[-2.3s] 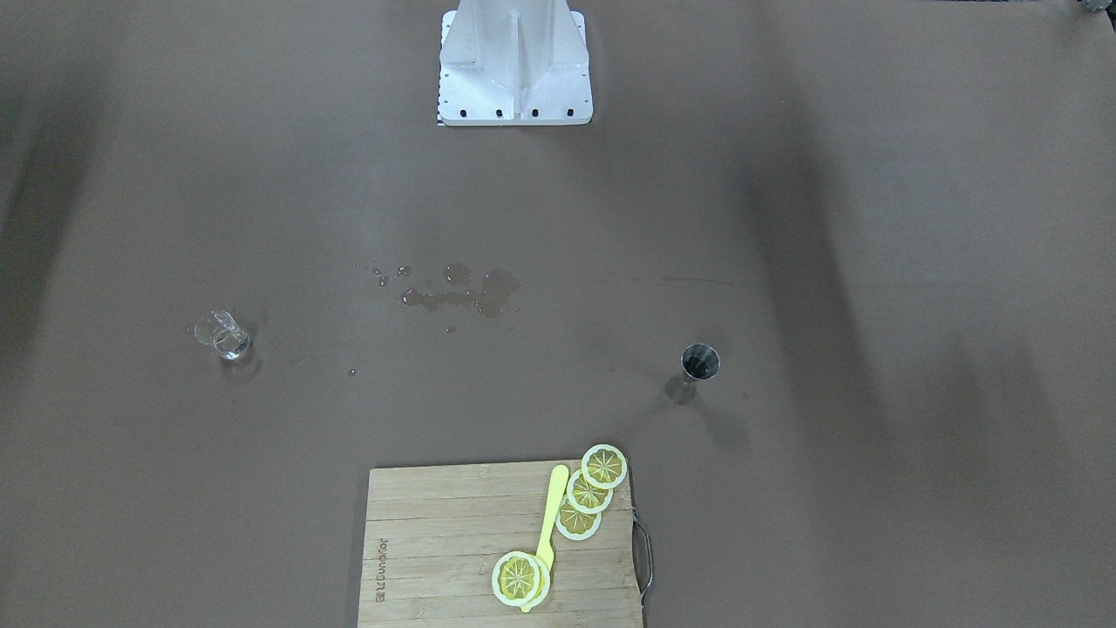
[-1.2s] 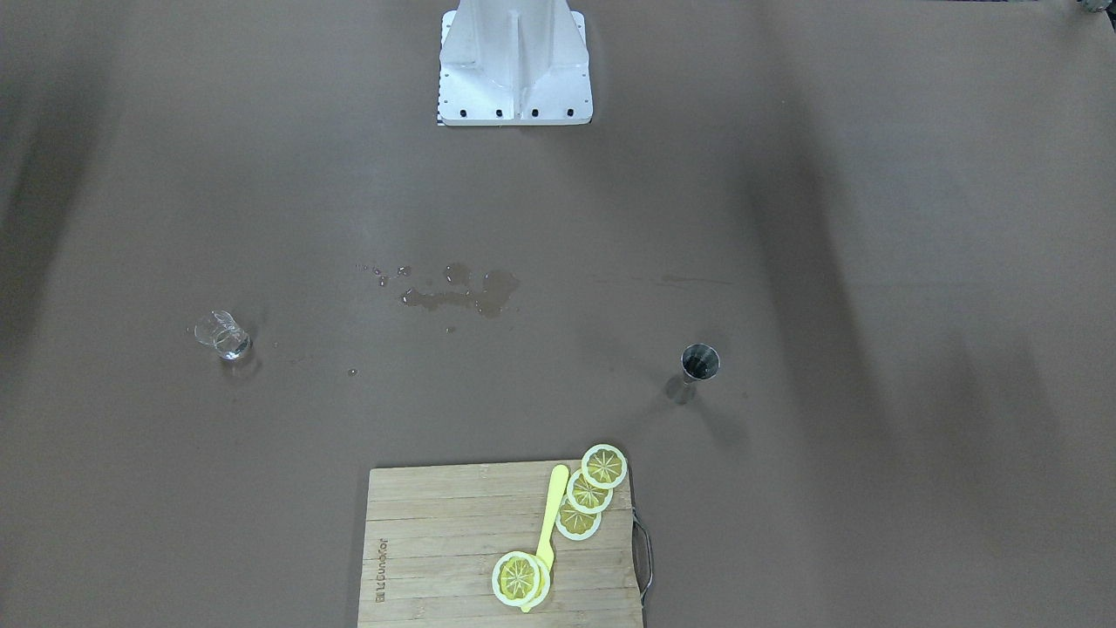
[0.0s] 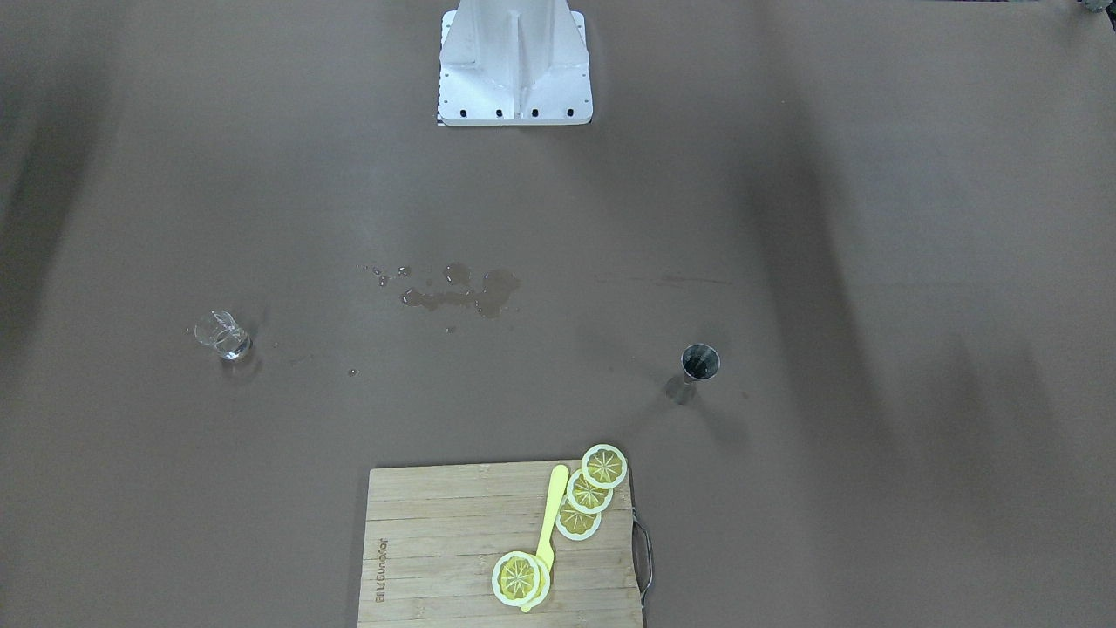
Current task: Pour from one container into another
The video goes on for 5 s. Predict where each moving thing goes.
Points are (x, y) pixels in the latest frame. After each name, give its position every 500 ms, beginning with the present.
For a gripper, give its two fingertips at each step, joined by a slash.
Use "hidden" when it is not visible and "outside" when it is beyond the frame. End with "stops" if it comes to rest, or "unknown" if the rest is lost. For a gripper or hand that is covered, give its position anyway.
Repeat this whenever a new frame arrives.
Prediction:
robot's left gripper: outside outside outside outside outside outside outside outside outside/(1113, 262) (1072, 258)/(1016, 273) (931, 265)/(882, 280)
robot's right gripper: outside outside outside outside outside outside outside outside (37, 225)/outside (58, 232)/(12, 294) (77, 226)/(39, 290)

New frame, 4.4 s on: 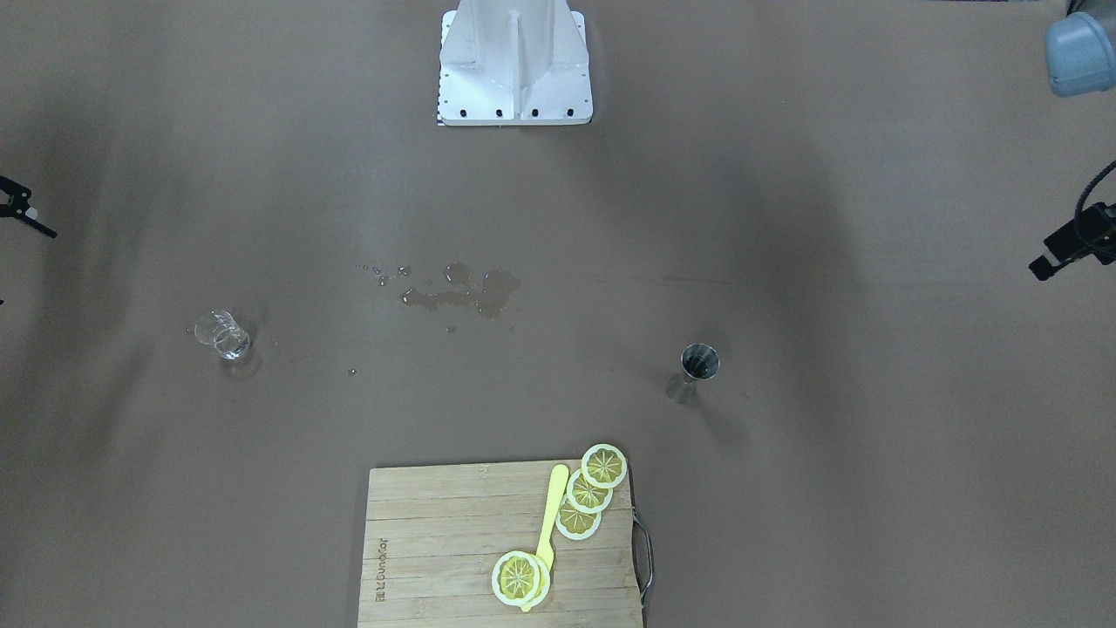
robot's left gripper: (1092, 261)/(1035, 275) (953, 261)/(903, 277) (844, 270)/(790, 280) (780, 275)/(719, 280) (727, 269)/(666, 271) (704, 293)/(645, 295) (701, 317)/(643, 319) (703, 333)/(646, 335) (712, 344)/(655, 348) (717, 354)/(660, 360) (719, 369)/(663, 376)
robot's right gripper: (52, 237)/(3, 298) (73, 227)/(33, 290) (93, 224)/(67, 289) (117, 243)/(103, 306) (153, 262)/(143, 322) (176, 297)/(163, 355) (186, 309)/(170, 368) (195, 297)/(180, 354) (194, 295)/(179, 352) (198, 298)/(184, 355) (205, 304)/(191, 359)

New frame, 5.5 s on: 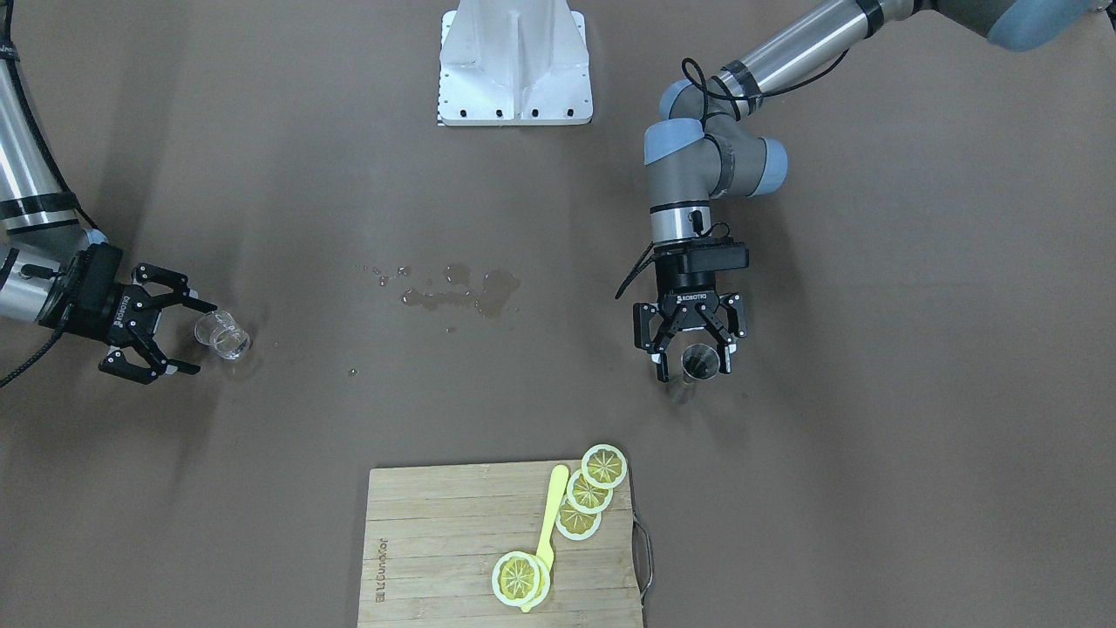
steel double-cone jigger: (692, 373) (692, 373) (692, 373) (692, 373) (692, 373) (692, 373) (691, 372) (686, 367) (682, 363) (652, 346) (612, 325)
robot's left gripper: (724, 377)/(667, 385) (726, 383)/(670, 393) (732, 383)/(677, 394) (722, 382)/(670, 392) (716, 384)/(671, 393) (713, 388)/(678, 395) (708, 390)/(679, 395) (694, 391)/(679, 394) (687, 385)/(672, 386) (673, 380)/(656, 378) (616, 358)/(600, 352)
robot's right gripper: (214, 313)/(199, 368) (227, 317)/(211, 371) (236, 319)/(221, 372) (241, 322)/(226, 370) (242, 326)/(229, 368) (243, 325)/(230, 366) (244, 324)/(231, 365) (243, 326)/(232, 362) stops

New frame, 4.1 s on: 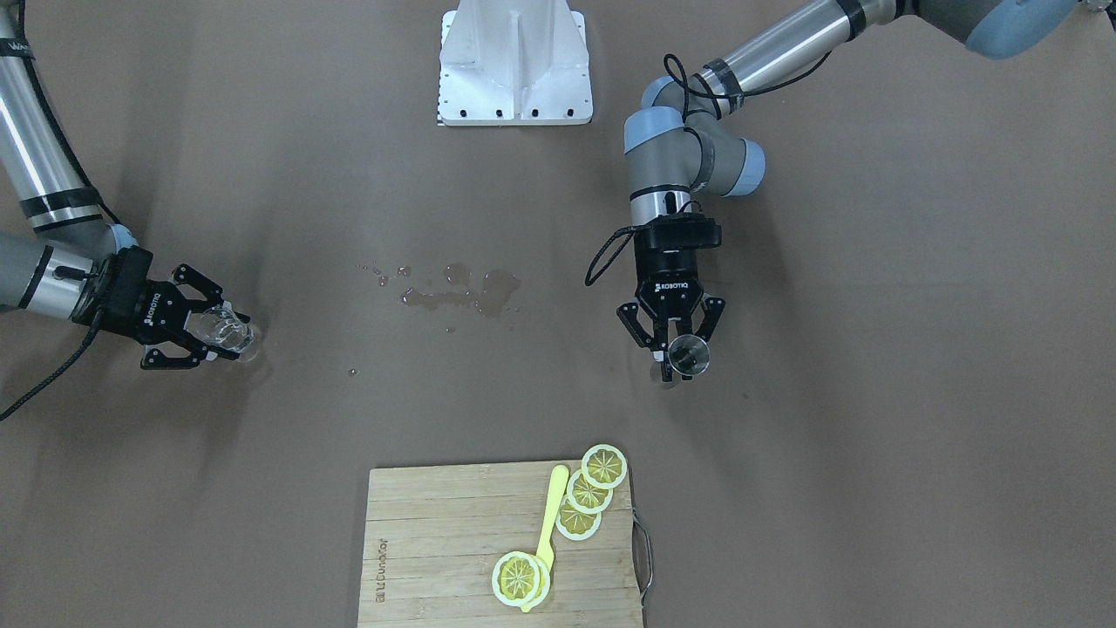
small clear glass measuring cup: (230, 331) (227, 333) (225, 334) (232, 330) (248, 321) (270, 306) (303, 280) (337, 254) (345, 242) (330, 241) (316, 240)
steel double-cone jigger: (680, 361) (640, 340) (600, 319) (573, 300) (557, 284) (542, 268) (531, 253) (520, 239) (512, 226) (508, 216) (504, 206)
robot's left gripper: (686, 384)/(671, 385) (661, 376)/(644, 373) (600, 350)/(585, 342) (558, 318)/(545, 308) (548, 305)/(536, 294) (535, 293)/(524, 281) (523, 282)/(513, 270) (514, 271)/(505, 259) (502, 244)/(494, 232) (497, 233)/(489, 221) (493, 224)/(486, 212)
robot's right gripper: (247, 323)/(237, 355) (243, 323)/(234, 356) (249, 324)/(239, 358) (251, 339)/(234, 374) (265, 335)/(247, 366) (287, 319)/(273, 347) (333, 292)/(325, 322) (365, 252)/(365, 283) (346, 246)/(346, 278) (318, 256)/(315, 289) (322, 252)/(319, 285)

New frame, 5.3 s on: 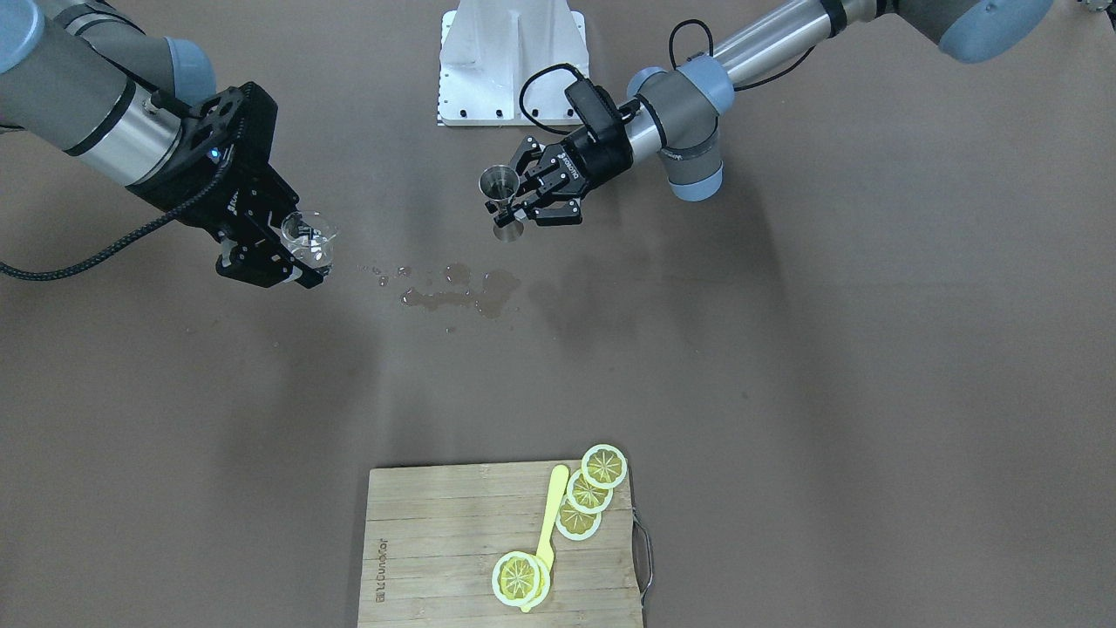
small clear glass measuring cup: (309, 239) (312, 230) (324, 221) (341, 211) (362, 206) (387, 202) (403, 190) (419, 178) (431, 168) (432, 162) (434, 156)
robot's right gripper: (321, 249)/(318, 282) (324, 247)/(320, 280) (324, 217)/(318, 250) (335, 210)/(330, 243) (363, 218)/(358, 250) (390, 213)/(386, 245) (408, 200)/(406, 232) (418, 188)/(420, 219) (419, 176)/(423, 208) (418, 166)/(421, 199) (418, 158)/(420, 192)

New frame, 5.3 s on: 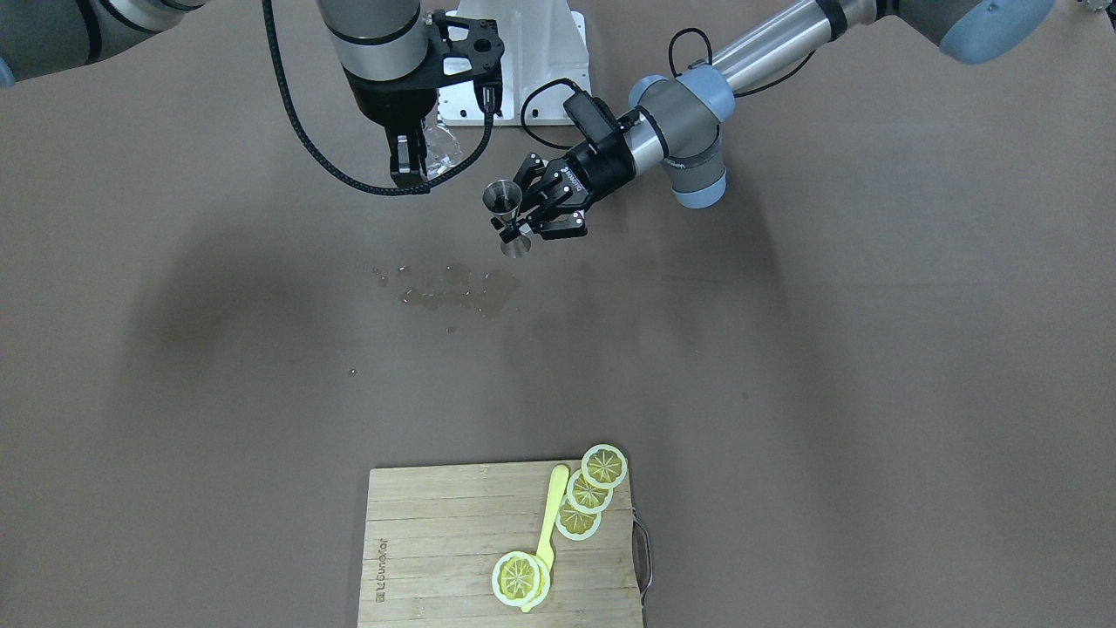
small clear glass measuring cup: (434, 153) (441, 160) (448, 166) (453, 170) (452, 166) (452, 168) (452, 171) (452, 175) (455, 180) (462, 187) (469, 194)
robot's right gripper: (419, 157)/(421, 192) (431, 171)/(432, 206) (440, 177)/(440, 212) (438, 168)/(437, 203) (440, 161)/(441, 196) (435, 165)/(439, 200) (436, 164)/(439, 199) (432, 164)/(435, 199) (438, 170)/(440, 206) (443, 182)/(444, 218) (452, 186)/(453, 223)

